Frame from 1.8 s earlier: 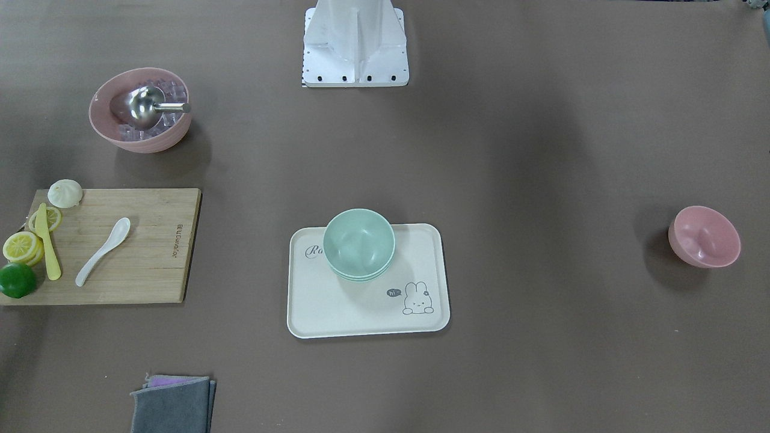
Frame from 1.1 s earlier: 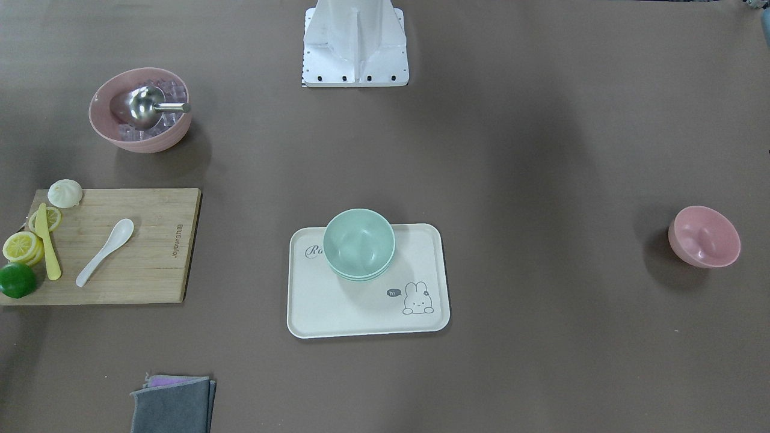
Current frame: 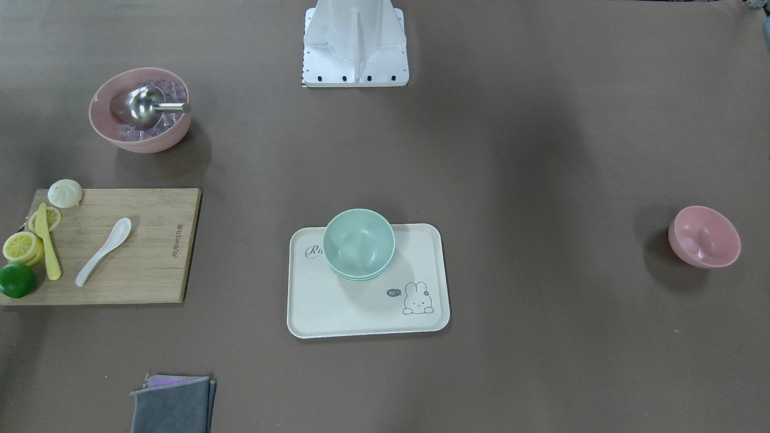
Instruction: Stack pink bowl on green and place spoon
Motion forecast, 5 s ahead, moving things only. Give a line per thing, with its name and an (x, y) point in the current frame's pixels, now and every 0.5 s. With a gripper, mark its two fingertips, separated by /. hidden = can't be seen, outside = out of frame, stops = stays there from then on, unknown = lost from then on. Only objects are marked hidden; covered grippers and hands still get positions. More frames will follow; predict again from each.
robot's left gripper: outside outside outside outside outside outside/(769, 195) outside/(752, 234) outside/(743, 239) outside/(738, 241) outside/(730, 247) (767, 256)/(723, 256)
robot's right gripper: outside outside outside (53, 254)/(1, 253) (102, 274)/(62, 265) (110, 271)/(77, 262) (111, 270)/(83, 262) (105, 266)/(98, 264) (104, 265)/(99, 264) (105, 264)/(101, 263) (96, 265)/(93, 264)

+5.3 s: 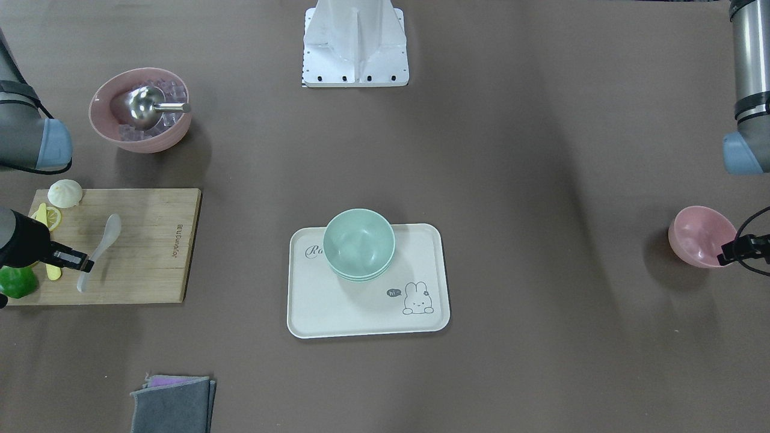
small pink bowl: (704, 237) (704, 237) (680, 249) (653, 263) (596, 271) (405, 253) (386, 247) (366, 242) (359, 239) stops
white spoon: (101, 249) (107, 256) (115, 257) (125, 258) (137, 257) (165, 249) (207, 242) (249, 236) (284, 239) (316, 249) (348, 259)
robot's left gripper: (764, 260)/(720, 261) (758, 249)/(718, 248) (744, 245)/(725, 244) (695, 264)/(693, 264) (560, 267)/(558, 267) (444, 245)/(442, 245) (406, 229)/(404, 229) (407, 229)/(391, 227) (518, 222)/(475, 214) (585, 216)/(545, 207) (597, 222)/(558, 215)
robot's right gripper: (93, 270)/(90, 269) (96, 275)/(93, 274) (100, 275)/(96, 274) (116, 279)/(112, 278) (134, 275)/(130, 275) (155, 269)/(151, 269) (189, 265)/(186, 264) (233, 257)/(229, 256) (294, 261)/(290, 260) (350, 261)/(344, 259) (301, 262)/(268, 253)

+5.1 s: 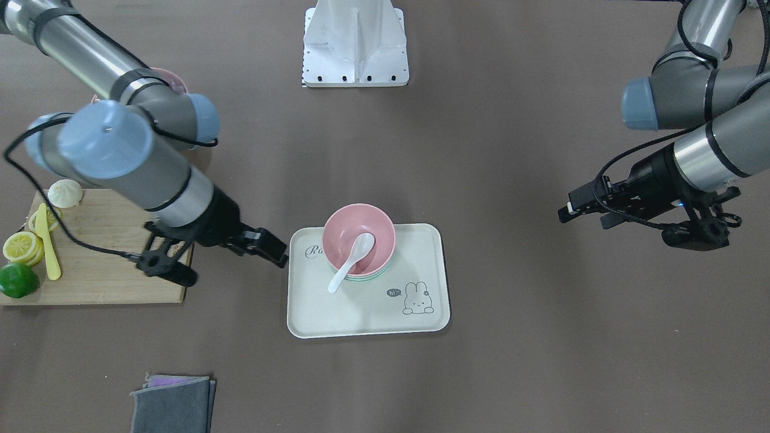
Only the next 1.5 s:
robot's left gripper: (601, 223)/(561, 216) (685, 231)/(644, 220) outside/(729, 221) outside/(756, 204)
robot's right gripper: (282, 264)/(246, 254) (73, 275)/(33, 272) outside outside

